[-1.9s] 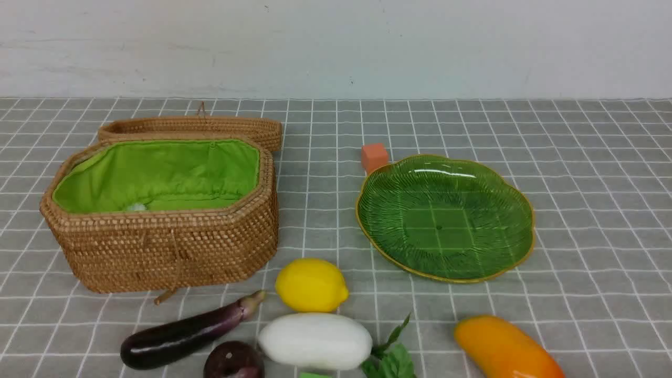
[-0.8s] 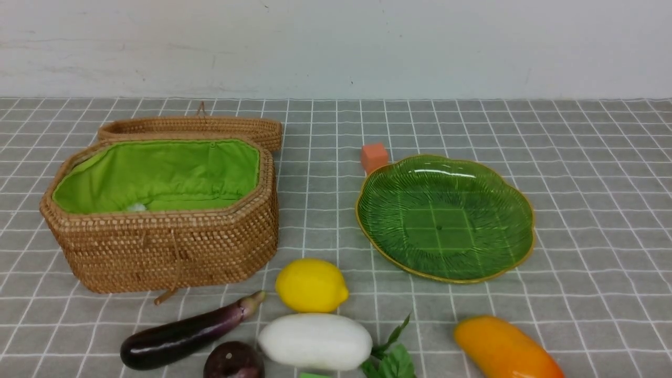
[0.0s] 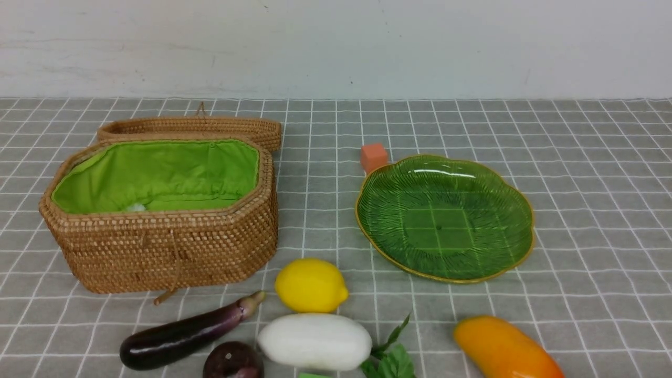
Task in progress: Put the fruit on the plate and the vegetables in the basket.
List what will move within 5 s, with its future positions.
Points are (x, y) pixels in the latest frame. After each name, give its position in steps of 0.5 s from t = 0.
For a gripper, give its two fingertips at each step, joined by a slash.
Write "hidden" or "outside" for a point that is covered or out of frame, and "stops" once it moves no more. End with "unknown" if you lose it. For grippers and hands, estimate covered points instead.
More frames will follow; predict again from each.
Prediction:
purple eggplant: (189, 334) (189, 334) (189, 334) (189, 334) (179, 334) (163, 335) (146, 336) (158, 273) (177, 194) (182, 155) hidden
robot's left gripper: outside outside outside (88, 304)/(122, 307) (137, 316)/(180, 351) (160, 346)/(184, 369) (126, 352)/(153, 376) (92, 226)/(127, 253) (140, 142)/(164, 171) (145, 162)/(167, 186) (132, 160)/(167, 192)

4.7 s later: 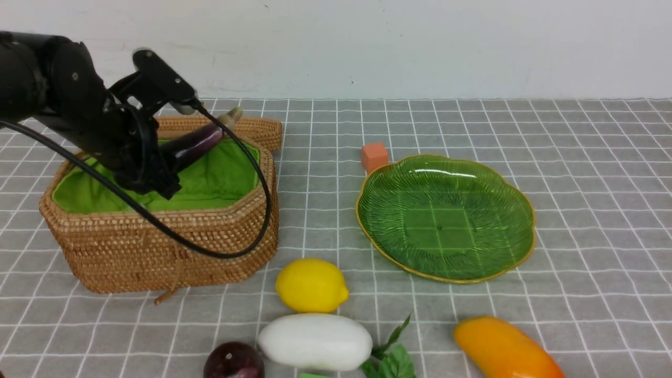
dark purple round fruit: (233, 365) (233, 365) (233, 365) (233, 365) hidden (298, 211) (408, 188) (416, 221) (438, 200) (439, 187) (429, 190)
robot's left gripper: (153, 163)/(174, 185) (111, 132)/(156, 168) (188, 319)/(221, 351) (220, 368)/outside outside (284, 170)/(326, 188) (408, 176)/(447, 191) (384, 139)/(432, 166) (302, 206)/(332, 254) (297, 292)/(303, 339) (306, 316)/(310, 356)

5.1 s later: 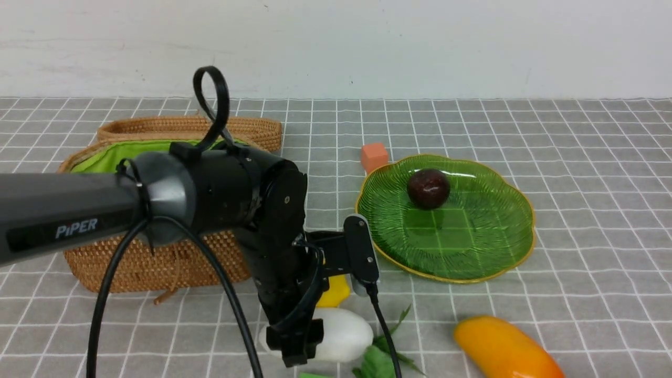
orange carrot with leaves: (380, 371) (380, 371) (380, 371) (380, 371) hidden hidden (220, 158) (195, 148) (216, 168) stops
robot's left gripper: (306, 315)/(310, 356) (279, 213)/(279, 213) (255, 218)/(259, 227) (357, 364)/outside outside outside (166, 73)/(202, 83) (146, 93)/(201, 113) outside/(6, 95) (37, 347)/(37, 347) (30, 327)/(30, 327)

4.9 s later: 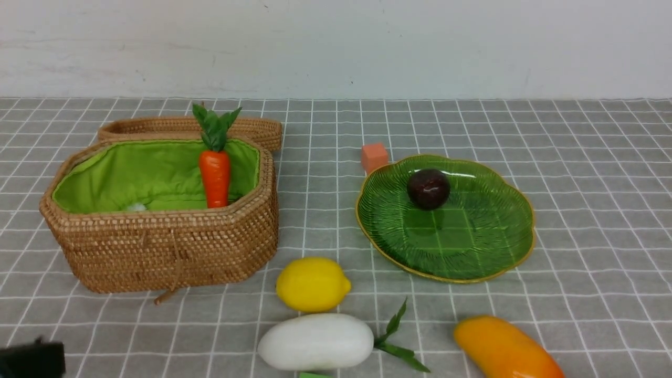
orange mango: (508, 353) (508, 353) (508, 353) (508, 353) (508, 353) (508, 353) (508, 353) (504, 347) (494, 334) (499, 184) (492, 214)
robot's left gripper: (49, 361)/(49, 361) outside outside outside stops
robot's right gripper: outside outside outside outside outside outside (667, 215)/outside (501, 352)/(546, 320) (469, 346)/(504, 322) (482, 195)/(522, 201) (471, 204)/(518, 210)

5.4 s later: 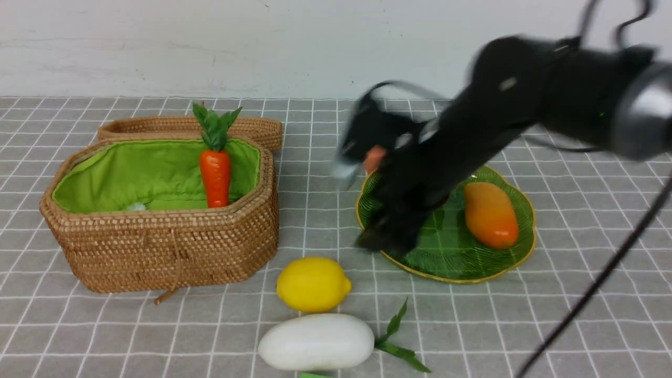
yellow lemon: (313, 285) (306, 282) (313, 273) (357, 245) (400, 218) (411, 212) stops
white radish with leaves: (321, 342) (321, 342) (321, 342) (321, 342) (321, 342) (321, 342) (320, 344) (284, 282) (165, 104) (163, 156) (166, 197)
robot's right gripper: (368, 243)/(378, 201) (321, 301)/(325, 258) (308, 304)/(313, 265) (377, 216)/(396, 186) (410, 221)/(440, 192) (363, 284)/(371, 239) (328, 360)/(331, 316) (313, 322)/(319, 283) (169, 124)/(197, 90) (170, 170)/(201, 136) (310, 121)/(326, 102)

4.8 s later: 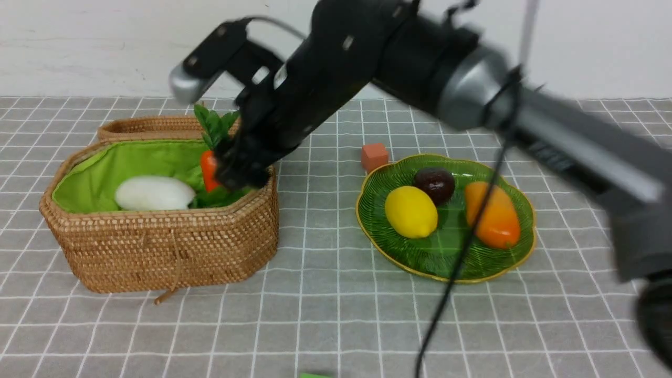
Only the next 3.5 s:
robot's right gripper: (223, 177)/(251, 137) (466, 156)/(466, 156) (547, 239)/(547, 239) outside outside outside stops

